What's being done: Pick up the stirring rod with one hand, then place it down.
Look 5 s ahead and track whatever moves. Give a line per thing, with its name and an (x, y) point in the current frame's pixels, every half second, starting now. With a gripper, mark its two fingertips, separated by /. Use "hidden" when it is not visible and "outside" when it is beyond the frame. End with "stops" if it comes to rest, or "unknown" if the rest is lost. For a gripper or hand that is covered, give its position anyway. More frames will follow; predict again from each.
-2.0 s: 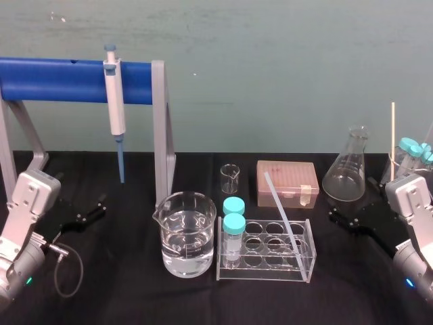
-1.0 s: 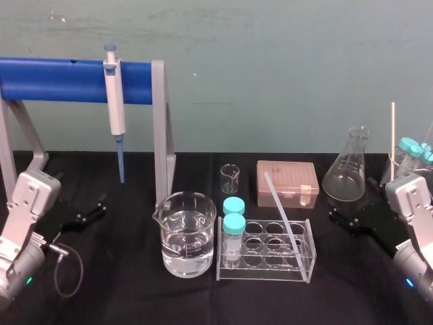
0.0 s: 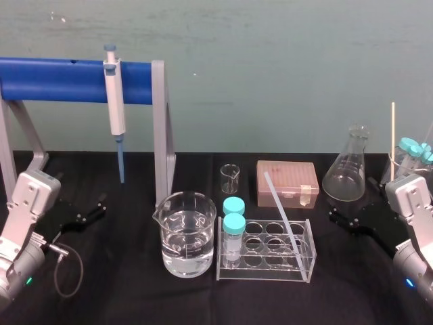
translucent white stirring rod: (286, 226) (286, 226) (286, 226) (286, 226) (286, 226) (286, 226) (286, 224) (286, 222) (288, 215) (294, 202) (296, 202)
robot's right gripper: (327, 199)/(365, 180) (330, 186)/(367, 168) (314, 194)/(345, 179) (278, 211)/(305, 190) (253, 209)/(280, 187) (253, 207)/(279, 187) (260, 202)/(273, 191) (267, 198)/(270, 196) (267, 185)/(270, 183) (282, 172)/(284, 170) (285, 175)/(287, 174)

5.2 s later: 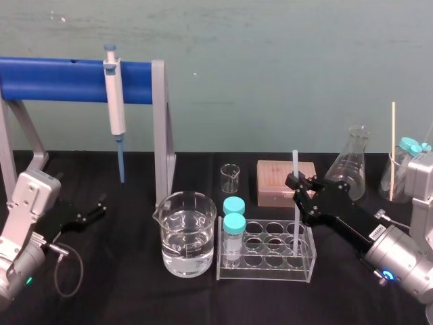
translucent white stirring rod: (296, 203) (307, 163) (316, 132) (316, 133) (316, 136) (316, 137) (316, 138) (316, 140) (315, 141) (315, 144) (315, 168)
robot's right gripper: (286, 176)/(289, 174) (299, 130)/(302, 127) (309, 102)/(312, 99) (308, 105)/(311, 102) (308, 107)/(311, 104) (309, 109)/(311, 106) (308, 110)/(311, 107) (308, 111)/(311, 109) (307, 112)/(310, 109) (307, 116)/(309, 113) (309, 143)/(311, 140)

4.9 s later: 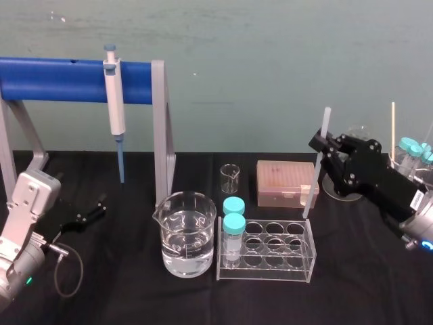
translucent white stirring rod: (318, 162) (304, 191) (298, 205) (295, 217) (294, 220) (291, 223) (293, 228) stops
robot's right gripper: (311, 136)/(314, 133) (295, 165)/(298, 162) (288, 181)/(291, 179) (285, 193)/(287, 191) (284, 195)/(287, 192) (276, 197)/(290, 184) (270, 203)/(296, 180) (304, 170)/(337, 153) (323, 203)/(357, 196) stops

